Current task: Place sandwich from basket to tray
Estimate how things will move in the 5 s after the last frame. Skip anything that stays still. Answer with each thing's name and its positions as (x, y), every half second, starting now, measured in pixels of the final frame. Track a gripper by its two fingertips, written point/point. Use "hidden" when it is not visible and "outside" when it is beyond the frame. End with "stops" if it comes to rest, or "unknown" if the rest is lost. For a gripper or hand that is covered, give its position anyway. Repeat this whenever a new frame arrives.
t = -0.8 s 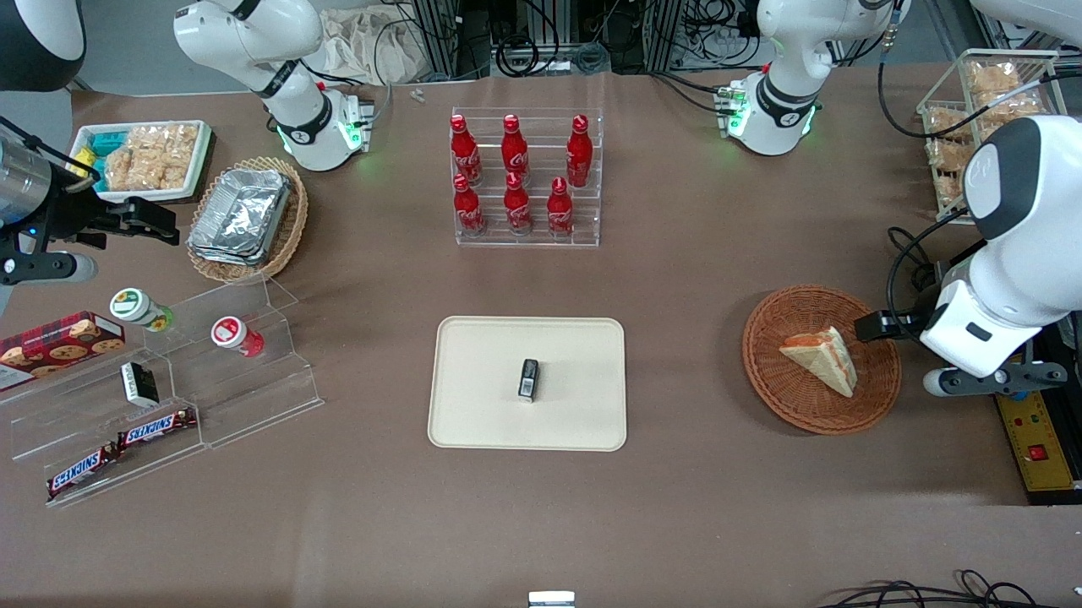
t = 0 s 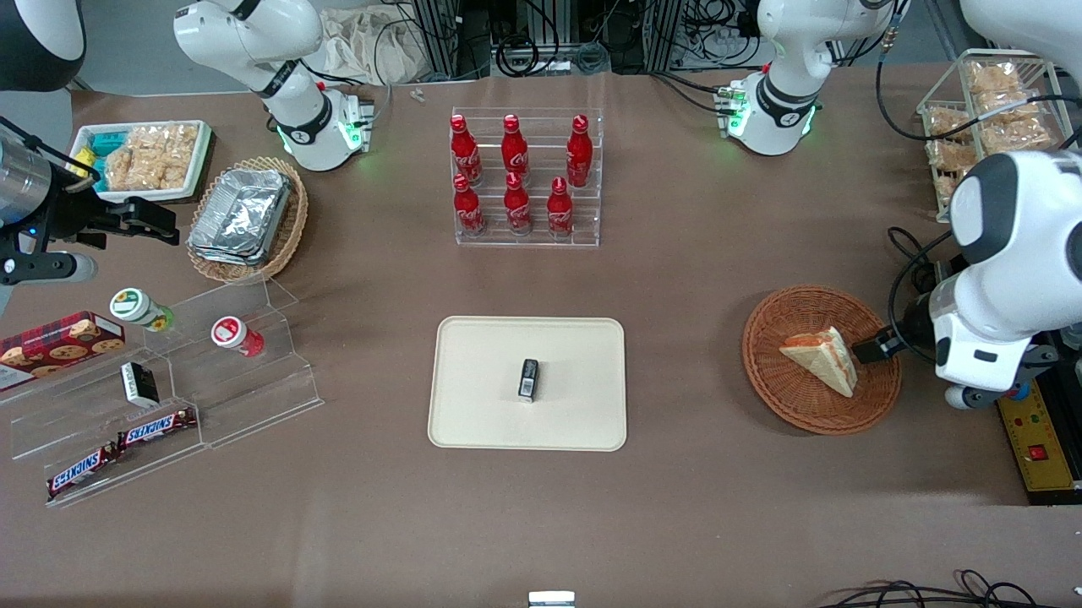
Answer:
wrapped triangular sandwich: (822, 358) (822, 358) (822, 358) (822, 358) (824, 357) (837, 354) (851, 350) (902, 338) (797, 344) (661, 381) (605, 391)
gripper: (865, 360)/(914, 331) (842, 359)/(875, 330) (837, 360)/(866, 328) (831, 362)/(858, 330) (818, 369)/(843, 338) (816, 374)/(832, 354) (826, 364)/(835, 354) (900, 336)/(911, 331) (798, 330)/(811, 329) (649, 374)/(660, 374) (596, 380)/(606, 380)

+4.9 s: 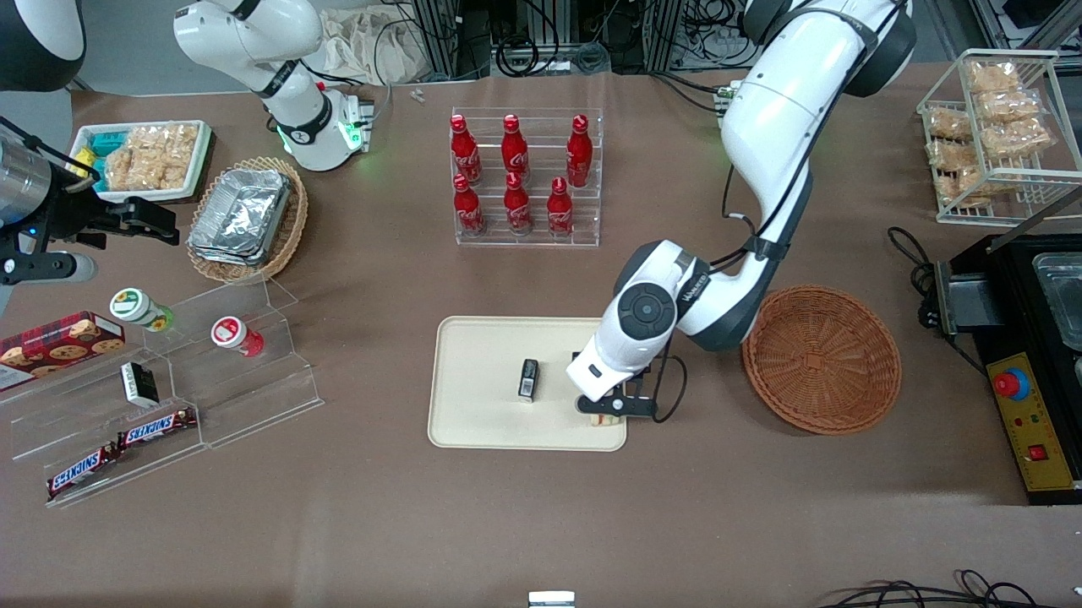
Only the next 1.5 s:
gripper: (598, 380)/(608, 381) (596, 387)/(607, 388) (580, 393)/(623, 395) (633, 375)/(687, 371)

